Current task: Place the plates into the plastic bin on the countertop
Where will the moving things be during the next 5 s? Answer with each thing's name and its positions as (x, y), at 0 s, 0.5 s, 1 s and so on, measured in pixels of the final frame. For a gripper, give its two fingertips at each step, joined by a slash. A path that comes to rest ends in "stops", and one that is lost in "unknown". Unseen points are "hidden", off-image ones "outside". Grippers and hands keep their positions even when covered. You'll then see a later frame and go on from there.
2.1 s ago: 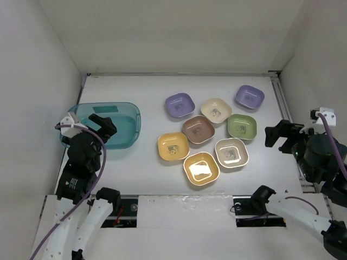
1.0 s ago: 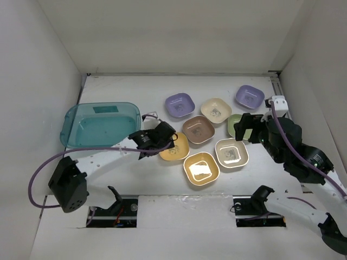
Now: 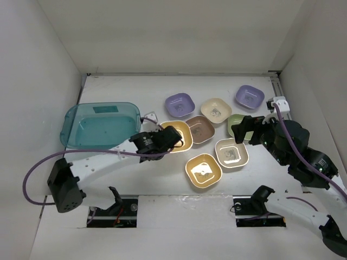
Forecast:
yellow square plate: (175, 136) (116, 97) (118, 113) (119, 124) (119, 126) (119, 126) (119, 126) (119, 126) (119, 126) hidden hidden
purple square plate: (180, 105) (180, 105) (180, 105) (180, 105) (180, 105) (180, 105) (179, 104) (147, 99) (121, 112) (120, 124) (119, 126)
robot's left gripper: (160, 144)/(161, 144) (107, 111)/(107, 111) (111, 132)/(111, 132) (112, 133)/(122, 119) (160, 113)/(178, 105) (161, 109)/(174, 104) (167, 106)/(168, 106) (132, 93)/(132, 92) (106, 127)/(106, 126) (104, 134)/(109, 126) (135, 108)/(150, 95)
robot's right gripper: (232, 125)/(254, 121) (222, 123)/(243, 118) (219, 124)/(239, 118) (218, 126)/(238, 120) (219, 124)/(239, 120) (219, 126)/(238, 121) (220, 125)/(240, 120) (221, 125)/(241, 120) (217, 126)/(236, 119) (216, 126)/(235, 119) (219, 124)/(238, 118)

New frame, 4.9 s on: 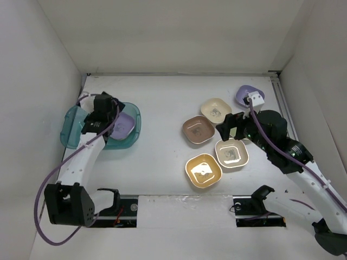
brown square plate: (198, 129) (198, 129) (194, 128) (158, 101) (118, 102) (117, 109) (118, 119) (120, 126) stops
yellow square plate: (203, 171) (203, 171) (203, 171) (203, 171) (203, 171) (203, 171) (203, 171) (203, 171) (203, 171) (200, 168) (173, 134)
robot's left gripper: (108, 120)/(119, 104) (166, 130)/(183, 122) (176, 128)/(178, 128) (142, 106)/(143, 105) (104, 112)/(105, 112) (108, 128)/(108, 128) (110, 135)/(110, 135) (103, 127)/(108, 108) (173, 145)/(192, 139) (184, 163)/(188, 162) (156, 138)/(157, 138)
robot's right gripper: (217, 125)/(236, 119) (225, 120)/(246, 117) (226, 119)/(246, 117) (223, 119)/(244, 115) (222, 120)/(242, 116) (219, 120)/(238, 115) (219, 120)/(238, 115) (218, 120)/(237, 115) (224, 121)/(244, 116) (228, 121)/(249, 118) (225, 121)/(245, 117)

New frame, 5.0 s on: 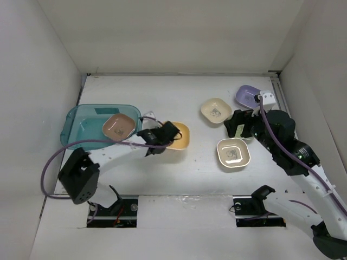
yellow square plate: (174, 135) (125, 102) (124, 115) (120, 124) (119, 126) (119, 126) (119, 126) (119, 126) (119, 126) hidden hidden
cream square plate: (216, 110) (216, 110) (216, 110) (216, 110) (216, 110) (214, 111) (199, 108) (136, 90) (120, 120) (119, 125) (118, 126)
green square plate: (242, 127) (242, 127) (242, 127) (242, 127) (242, 127) (245, 128) (248, 129) stops
robot's left gripper: (160, 142)/(160, 142) (114, 115)/(115, 115) (116, 129)/(117, 128) (114, 124)/(121, 106) (178, 107)/(194, 97) (201, 116)/(211, 111) (190, 112)/(190, 112) (119, 100)/(119, 99) (107, 129)/(107, 129) (118, 120)/(132, 107) (202, 142)/(222, 141)
robot's right gripper: (225, 121)/(245, 117) (219, 120)/(239, 115) (216, 121)/(235, 116) (216, 121)/(235, 116) (231, 114)/(253, 114) (238, 115)/(259, 116) (237, 116)/(259, 116) (228, 118)/(249, 116) (222, 117)/(241, 114) (226, 118)/(246, 115) (265, 114)/(289, 119)

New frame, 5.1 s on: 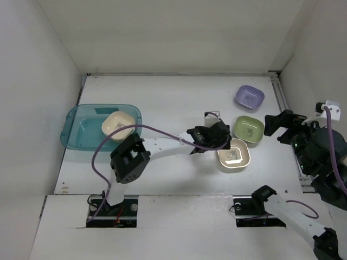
cream square plate: (234, 153) (234, 153) (175, 129) (122, 113) (121, 123) (119, 126) stops
green square plate: (248, 129) (248, 129) (248, 129) (248, 129) (248, 129) (248, 129) (247, 129) (234, 124) (205, 114) (176, 106) (133, 107)
robot's left gripper: (207, 144)/(227, 144) (210, 152)/(218, 151) (158, 131)/(159, 131) (110, 124)/(110, 123) (103, 136)/(112, 120) (133, 112)/(149, 101) (165, 113)/(183, 108) (167, 109)/(185, 105) (174, 112)/(192, 109) (177, 107)/(179, 107) (113, 112)/(115, 110)
robot's right gripper: (267, 114)/(291, 119) (265, 119)/(289, 122) (259, 118)/(282, 120) (242, 114)/(263, 114) (235, 114)/(257, 112) (250, 124)/(268, 132) (253, 133)/(266, 141) (249, 134)/(249, 134) (217, 114)/(217, 114) (199, 114)/(215, 117) (209, 112)/(226, 115)

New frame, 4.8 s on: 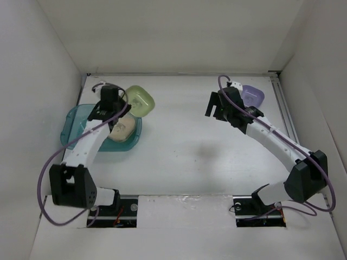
green square plate: (138, 101) (124, 117) (118, 124) stops
purple square plate: (250, 97) (250, 97) (250, 97) (250, 97) (252, 97) (248, 96) (213, 99) (199, 100) (160, 100) (118, 109) (118, 122)
robot's left gripper: (128, 107)/(129, 106) (103, 128)/(104, 126) (98, 127)/(110, 111) (104, 122)/(119, 110) (107, 116)/(123, 107) (120, 108)/(136, 100) (173, 102)/(192, 100) (177, 104)/(182, 103) (147, 103)/(148, 102) (106, 121)/(106, 120) (98, 130)/(110, 114)
robot's right gripper: (207, 111)/(224, 114) (211, 112)/(228, 114) (218, 108)/(236, 111) (253, 100)/(267, 108) (255, 106)/(262, 110) (259, 103)/(259, 103) (226, 101)/(226, 101) (204, 101)/(204, 101) (202, 101)/(214, 100) (199, 112)/(209, 110) (199, 108)/(210, 106)

